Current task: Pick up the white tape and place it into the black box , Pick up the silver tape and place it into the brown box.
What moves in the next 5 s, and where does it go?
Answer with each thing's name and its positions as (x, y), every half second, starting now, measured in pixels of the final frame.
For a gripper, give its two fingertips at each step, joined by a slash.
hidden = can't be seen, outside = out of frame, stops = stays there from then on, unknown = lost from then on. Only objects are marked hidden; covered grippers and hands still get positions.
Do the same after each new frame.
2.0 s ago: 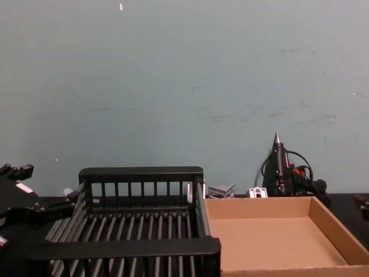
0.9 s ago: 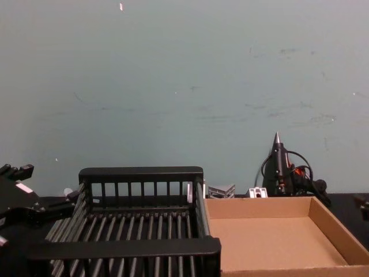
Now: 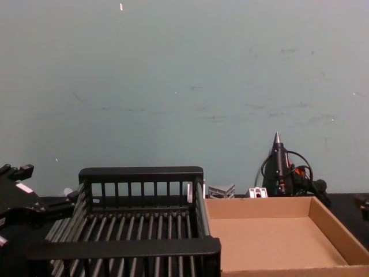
right gripper: (356, 200)/(368, 175) (357, 197)/(368, 172) (364, 214)/(368, 188) outside outside outside outside outside outside outside outside

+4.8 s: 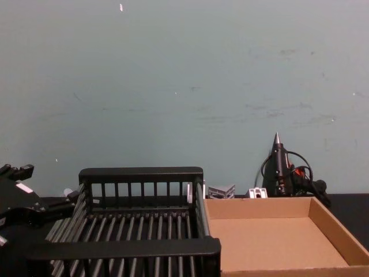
white tape roll: hidden hidden hidden hidden (333, 239) (274, 175) (203, 152) (157, 175) (153, 199) (161, 226) (166, 239)
right gripper: outside outside outside outside (349, 218)/(354, 214) (289, 155)/(295, 151) (219, 134)/(224, 131) (170, 156)/(175, 153) (164, 171)/(171, 165) (158, 178)/(176, 161) (153, 184)/(183, 157)

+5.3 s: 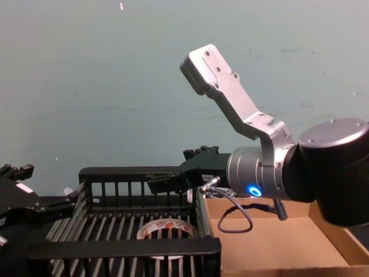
right gripper: (150, 186)/(186, 155) (170, 165)/(208, 140) (225, 160)/(265, 138) outside outside outside outside outside outside outside outside

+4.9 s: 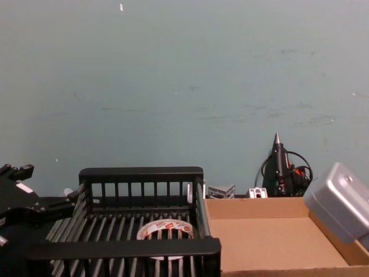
silver tape roll: hidden hidden hidden hidden hidden (270, 204) (270, 215) (269, 227) (269, 237) stops
right gripper: outside outside outside outside outside (273, 192)/(281, 188) (267, 199)/(283, 191) (261, 207)/(285, 195) (255, 213)/(288, 197) (257, 209)/(295, 190) (277, 185)/(320, 166)

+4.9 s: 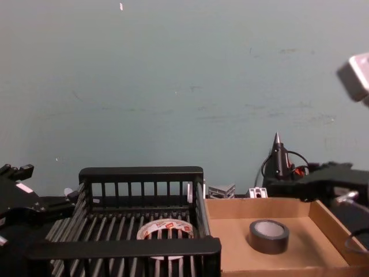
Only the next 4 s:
right gripper: (269, 189)/(310, 169) (308, 173)/(357, 155) (322, 204)/(368, 176) stops

